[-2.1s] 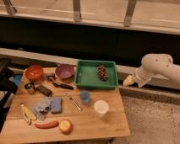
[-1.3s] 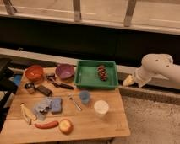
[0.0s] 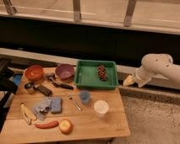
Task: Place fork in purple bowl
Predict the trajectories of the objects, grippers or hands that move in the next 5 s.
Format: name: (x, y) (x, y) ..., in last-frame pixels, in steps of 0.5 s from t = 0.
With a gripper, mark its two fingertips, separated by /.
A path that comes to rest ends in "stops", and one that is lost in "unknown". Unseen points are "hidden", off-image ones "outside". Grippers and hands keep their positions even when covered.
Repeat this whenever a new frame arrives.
robot's right gripper: (125, 84)/(140, 85) (116, 84)/(131, 83) (96, 85)/(110, 81) (76, 91)/(90, 85) (74, 92)/(88, 86) (64, 95)/(77, 87) (55, 102)/(67, 93) (56, 102)/(67, 93) (60, 102)/(72, 94) (64, 100)/(75, 92) (66, 102)/(77, 95)

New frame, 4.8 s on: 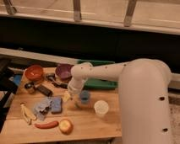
metal fork: (75, 103) (75, 103) (75, 103) (75, 103) (71, 107) stops
robot's right gripper: (65, 101)/(76, 94) (66, 103)/(77, 96) (64, 105)/(76, 98) (65, 105)/(74, 100) (70, 104)/(71, 103) stops

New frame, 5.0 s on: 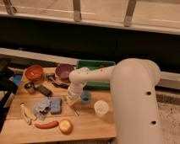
metal fork: (72, 107) (70, 105) (65, 92) (61, 81) (61, 74) (61, 75) (64, 71) (66, 70) (66, 71) (65, 72) (65, 72)
robot's right gripper: (71, 103)/(72, 103) (69, 101)/(70, 101) (63, 90)/(64, 89) (62, 78)/(62, 77) (62, 73)/(63, 73) (62, 73)/(63, 72) (64, 68)/(65, 68) (67, 68)/(67, 67) (66, 68)/(67, 68) (64, 70)/(67, 69) (61, 72)/(72, 68)

